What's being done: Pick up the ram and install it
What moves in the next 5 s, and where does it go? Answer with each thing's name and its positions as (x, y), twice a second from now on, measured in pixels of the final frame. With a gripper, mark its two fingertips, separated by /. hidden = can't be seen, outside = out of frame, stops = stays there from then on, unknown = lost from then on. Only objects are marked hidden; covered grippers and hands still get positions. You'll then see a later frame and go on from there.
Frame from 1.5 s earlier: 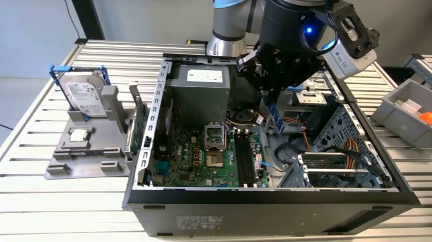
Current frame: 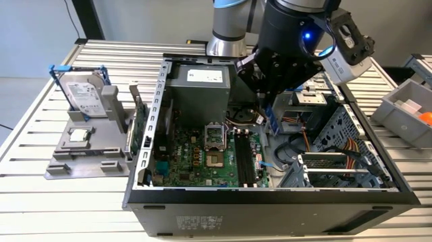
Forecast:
blue RAM stick: (271, 117) (270, 119) (270, 121) (269, 123) (269, 125) (268, 126) (267, 127) (267, 128) stops
gripper: (265, 104)/(265, 104) (265, 106)/(265, 106) (264, 109)/(264, 109) (264, 110)/(264, 110) (263, 112)/(263, 112) (263, 113)/(263, 113) (263, 114)/(263, 114) (262, 115)/(262, 115) (263, 116)/(263, 116) stops

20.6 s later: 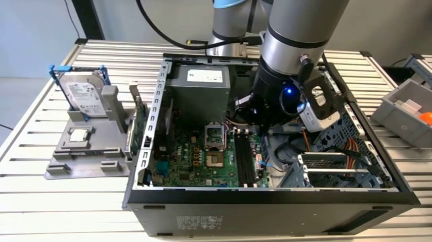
blue RAM stick: (263, 144) (262, 145) (262, 145) (261, 146) (261, 147) (261, 147) (261, 148) (261, 149) (261, 150) stops
gripper: (260, 133)/(260, 133) (260, 134)/(260, 134) (260, 135)/(260, 135) (259, 136)/(259, 136) (259, 138)/(259, 138) (259, 138)/(259, 138) (259, 138)/(259, 138) (260, 139)/(260, 139) (260, 140)/(260, 140) stops

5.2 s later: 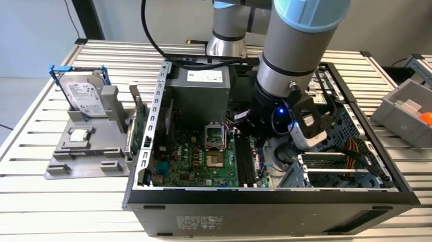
blue RAM stick: (259, 153) (257, 155) (255, 157) (255, 158) stops
gripper: (258, 144)/(258, 144) (257, 146)/(257, 146) (256, 149)/(256, 149) (256, 149)/(256, 149) (255, 150)/(255, 150) (254, 152)/(254, 152) stops

